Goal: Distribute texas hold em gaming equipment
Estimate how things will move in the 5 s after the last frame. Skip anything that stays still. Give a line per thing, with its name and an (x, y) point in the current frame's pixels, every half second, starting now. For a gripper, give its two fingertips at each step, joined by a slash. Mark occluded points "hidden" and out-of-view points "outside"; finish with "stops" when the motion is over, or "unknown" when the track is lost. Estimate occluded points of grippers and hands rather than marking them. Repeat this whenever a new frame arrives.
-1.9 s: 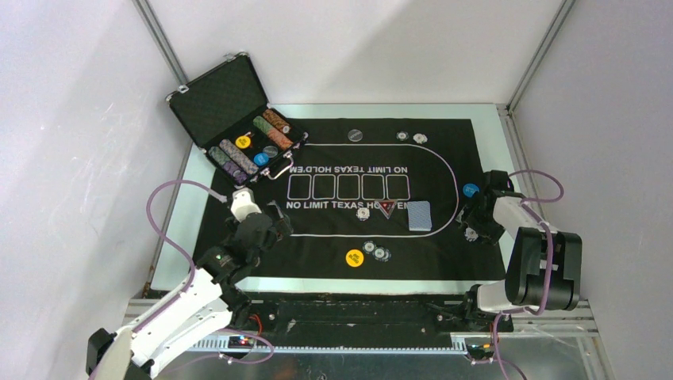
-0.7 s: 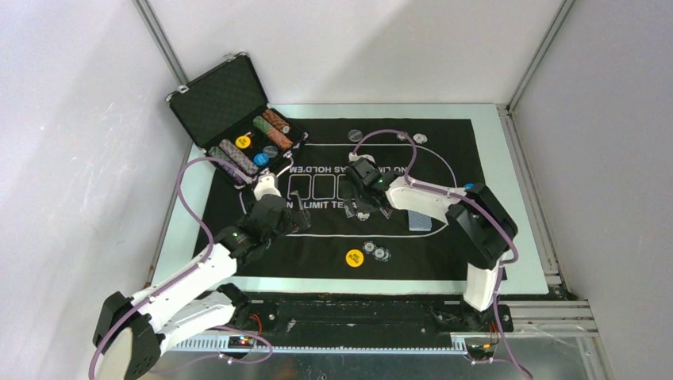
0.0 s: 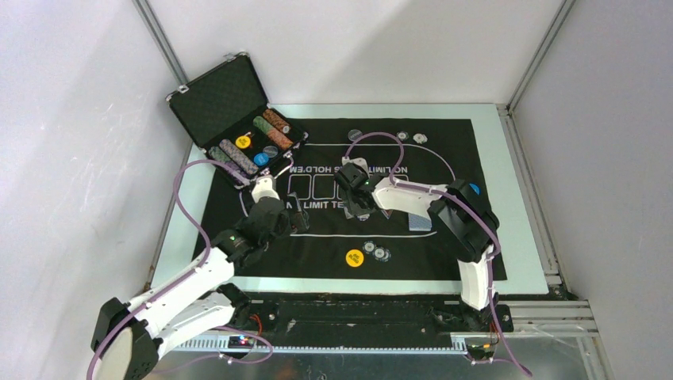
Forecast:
white poker chip: (363, 213) (363, 213) (363, 213) (367, 216) hidden hidden (406, 251) stops
left gripper: (290, 233)/(307, 228) (290, 233)/(307, 228) (290, 233)/(307, 228) (290, 233)/(307, 228) (290, 233)/(307, 229) (292, 234)/(308, 230) (305, 226)/(321, 222) (340, 217)/(355, 216) (360, 221)/(375, 224) stops
right gripper: (348, 217)/(369, 214) (351, 217)/(369, 215) (354, 218)/(369, 216) (361, 224)/(376, 222) (377, 234)/(392, 233) (391, 248)/(407, 247) (394, 254)/(413, 253) (407, 240)/(427, 243) (420, 233)/(439, 240) stops

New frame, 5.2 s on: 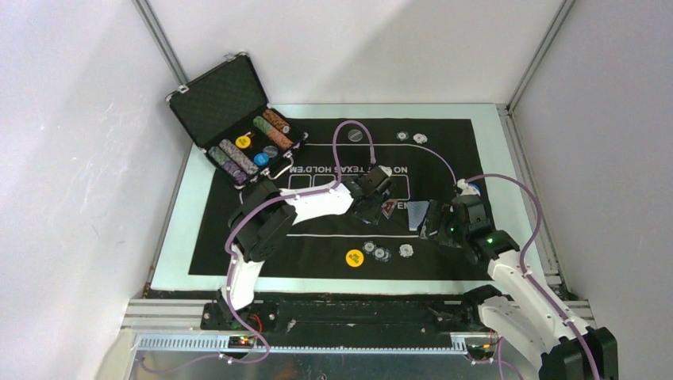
white poker chip: (367, 217) (367, 217) (346, 215) (346, 215) (346, 215) (347, 215) (351, 216) (403, 228) (403, 228) hidden hidden
left gripper: (361, 219)/(376, 224) (360, 219)/(374, 223) (353, 217)/(370, 221) (344, 217)/(363, 221) (342, 217)/(359, 220) (342, 217)/(356, 219) (342, 217)/(357, 219) (346, 217)/(361, 220) (362, 220)/(378, 222) (386, 231)/(397, 239) (392, 232)/(400, 242)

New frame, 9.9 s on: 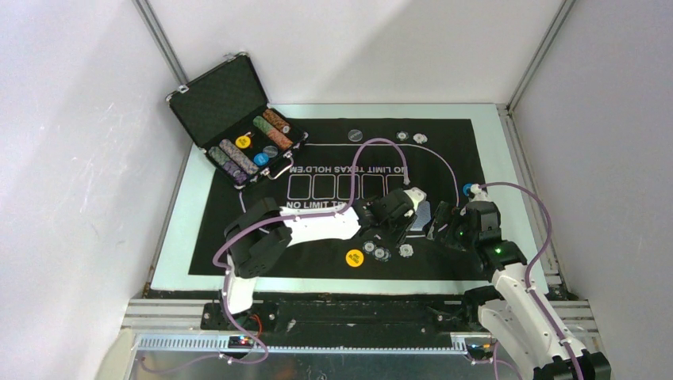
white poker chip: hidden (382, 234) (384, 236) hidden hidden (393, 239) (399, 246) stops
left gripper: (385, 240)/(392, 247) (377, 235)/(385, 239) (378, 234)/(385, 238) (385, 247)/(393, 250) (387, 237)/(396, 240) (386, 233)/(396, 236) (391, 243)/(399, 247) (381, 232)/(392, 236) (338, 232)/(352, 232) (286, 238)/(301, 234) (271, 240)/(287, 234)
right gripper: (428, 238)/(446, 246) (428, 238)/(446, 246) (428, 238)/(446, 246) (428, 238)/(446, 246) (428, 238)/(446, 246) (428, 238)/(446, 246) (428, 238)/(446, 246) (428, 234)/(446, 243) (408, 222)/(427, 227) (381, 208)/(402, 207) (371, 201)/(394, 200)

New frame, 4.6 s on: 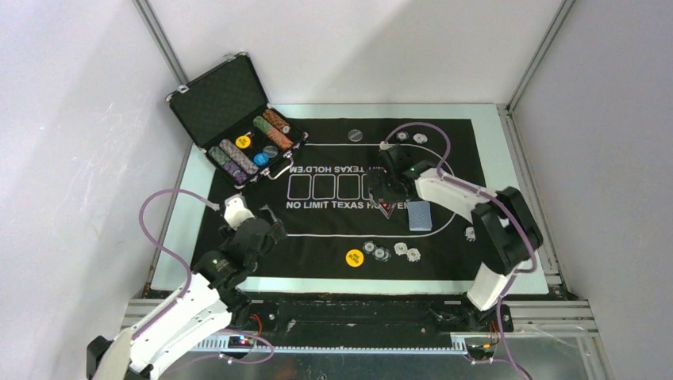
red and black triangular marker: (386, 208) (386, 208) (386, 208) (386, 208) (386, 208) (386, 208) (386, 208) (386, 208) (384, 210) (366, 221) (372, 221)
right gripper: (373, 204)/(394, 202) (370, 200)/(393, 200) (368, 199)/(393, 200) (369, 200)/(393, 201) (371, 204)/(393, 205) (374, 204)/(395, 204) (376, 204)/(395, 203) (376, 206)/(394, 205) (375, 208)/(392, 207) (358, 220)/(376, 217) (359, 219)/(383, 218)

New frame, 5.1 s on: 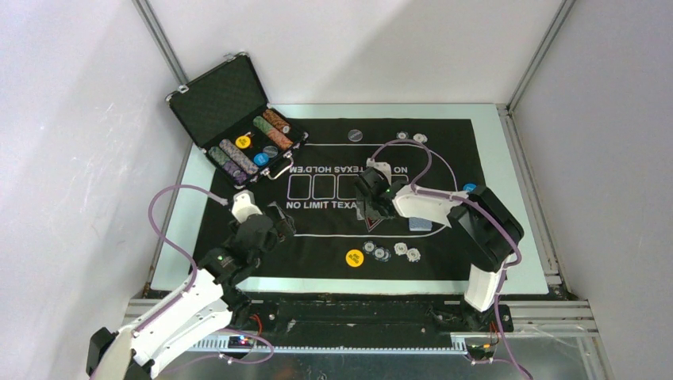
blue-backed card deck: (420, 215) (420, 215) (420, 215) (420, 215) (421, 216) (420, 218) (417, 220) (414, 222) (401, 228) (384, 232) (382, 231)
left gripper: (279, 238)/(294, 232) (278, 238)/(294, 232) (278, 238)/(293, 232) (278, 238)/(293, 232) (278, 238)/(293, 232) (281, 237)/(297, 230) (288, 235)/(304, 227) (294, 233)/(310, 224) (316, 227)/(333, 216) (342, 221)/(361, 211) (348, 222)/(366, 211)
right gripper: (360, 218)/(384, 218) (380, 213)/(405, 214) (399, 207)/(425, 210) (402, 209)/(431, 213) (404, 214)/(433, 217) (405, 218)/(433, 219) (402, 221)/(429, 220) (400, 223)/(426, 222) (388, 229)/(413, 224) (373, 234)/(395, 225) (371, 233)/(393, 225)

